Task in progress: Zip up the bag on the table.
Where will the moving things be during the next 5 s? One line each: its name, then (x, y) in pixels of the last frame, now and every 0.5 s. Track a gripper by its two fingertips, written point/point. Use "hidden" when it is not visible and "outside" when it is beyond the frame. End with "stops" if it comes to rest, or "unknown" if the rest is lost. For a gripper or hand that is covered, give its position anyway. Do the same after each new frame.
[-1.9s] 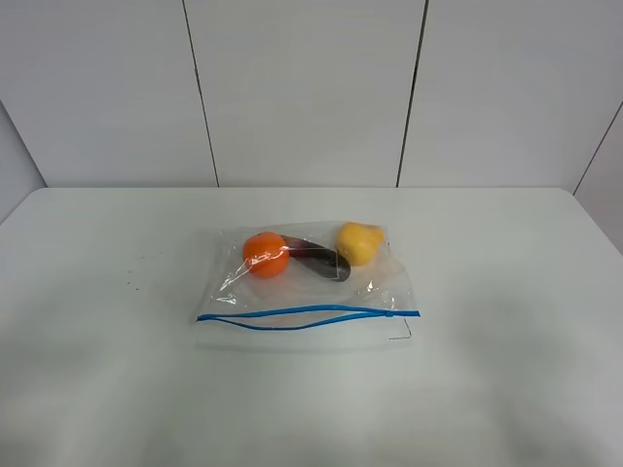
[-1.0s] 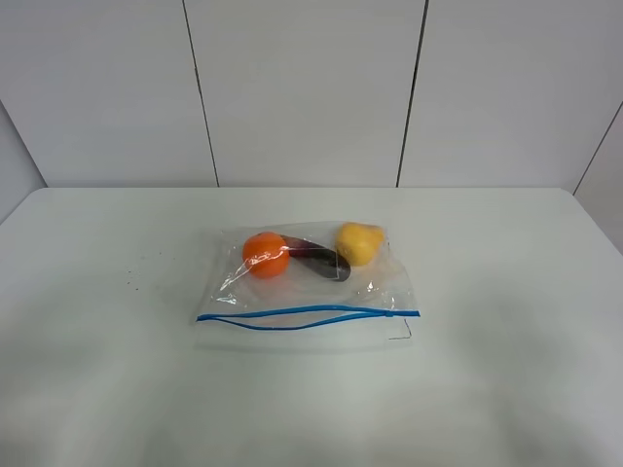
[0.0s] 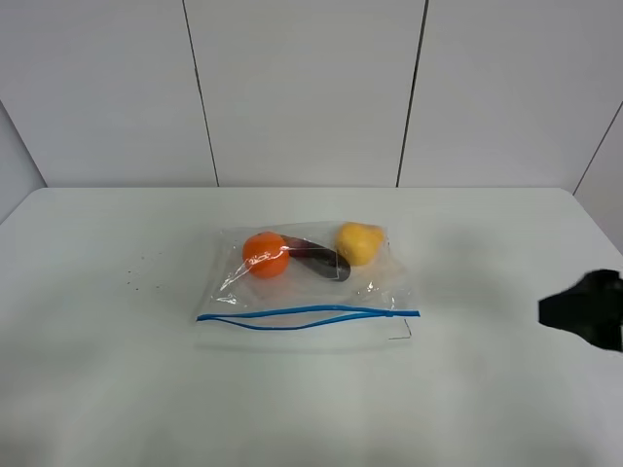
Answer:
right gripper: (539, 309)/(541, 317) (456, 276)/(514, 285) (435, 277)/(470, 293) (414, 277)/(427, 302) (404, 274)/(416, 301) (377, 268)/(390, 294) (378, 275)/(390, 299) (383, 283)/(390, 297) (386, 287)/(390, 296) (386, 289)/(390, 296) (388, 271)/(392, 279)

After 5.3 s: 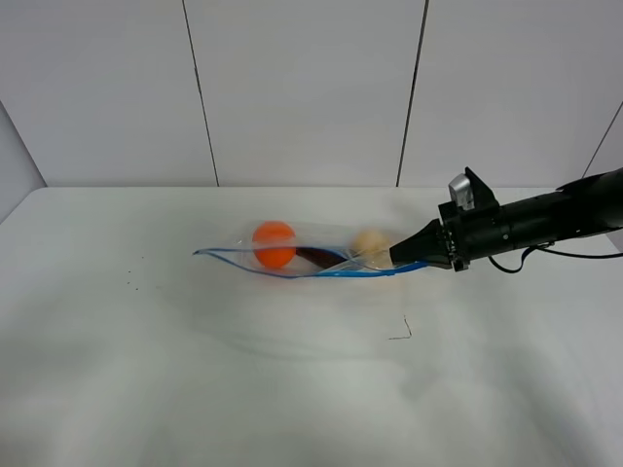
left gripper: outside outside (33, 246)/(31, 253) (146, 248)/(147, 252) (224, 186)/(263, 210) (283, 184)/(322, 208) (341, 200)/(371, 219) (374, 208)/(397, 222) (375, 207)/(391, 216) (375, 206)/(386, 209) (379, 204)/(385, 204)

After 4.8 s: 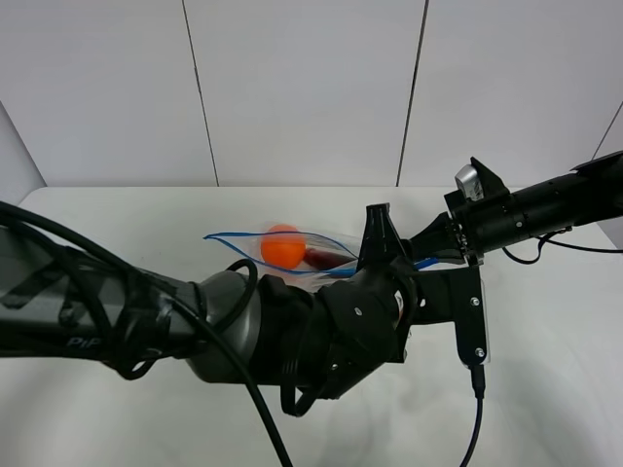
left gripper: (376, 205)/(383, 205) (383, 202)/(389, 202) (383, 202)/(389, 202) (379, 204)/(384, 203) (382, 207)/(388, 206) (372, 211)/(378, 211) (337, 211)/(343, 211) (297, 209)/(302, 209) (256, 211)/(262, 211) (218, 199)/(224, 199) (195, 192)/(201, 191)

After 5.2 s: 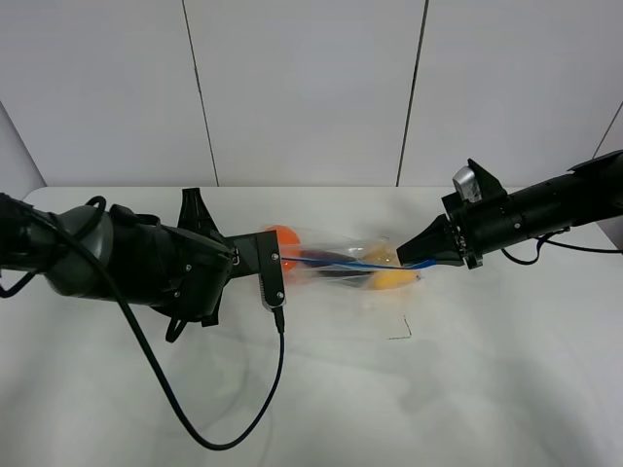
left gripper: (189, 190)/(195, 189) (171, 187)/(177, 187) (162, 185)/(187, 201) (148, 174)/(173, 185) (123, 162)/(143, 174) (84, 168)/(90, 200) (35, 177)/(38, 222) (0, 185)/(10, 232) outside outside outside

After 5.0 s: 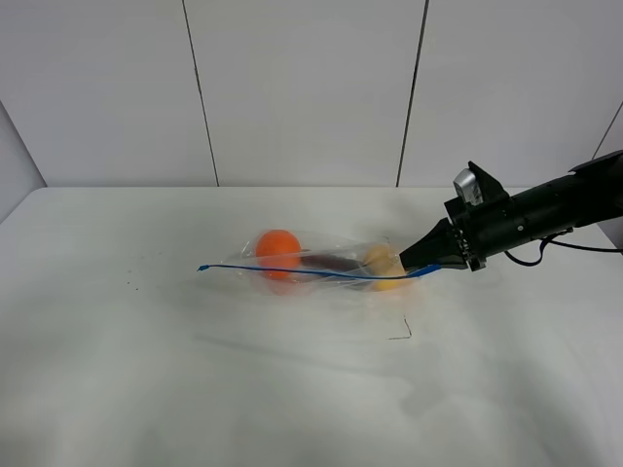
clear zip bag of produce with blue zipper: (317, 264) (317, 264) (317, 264) (317, 264) (320, 283) (324, 301) stops
right gripper: (400, 258)/(404, 267) (400, 258)/(404, 267) (400, 258)/(404, 267) (394, 251)/(413, 272) (404, 257)/(436, 276) (429, 268)/(474, 277) (480, 268)/(541, 266) (533, 254)/(608, 246) (564, 261)/(621, 253) (604, 277)/(621, 275) outside

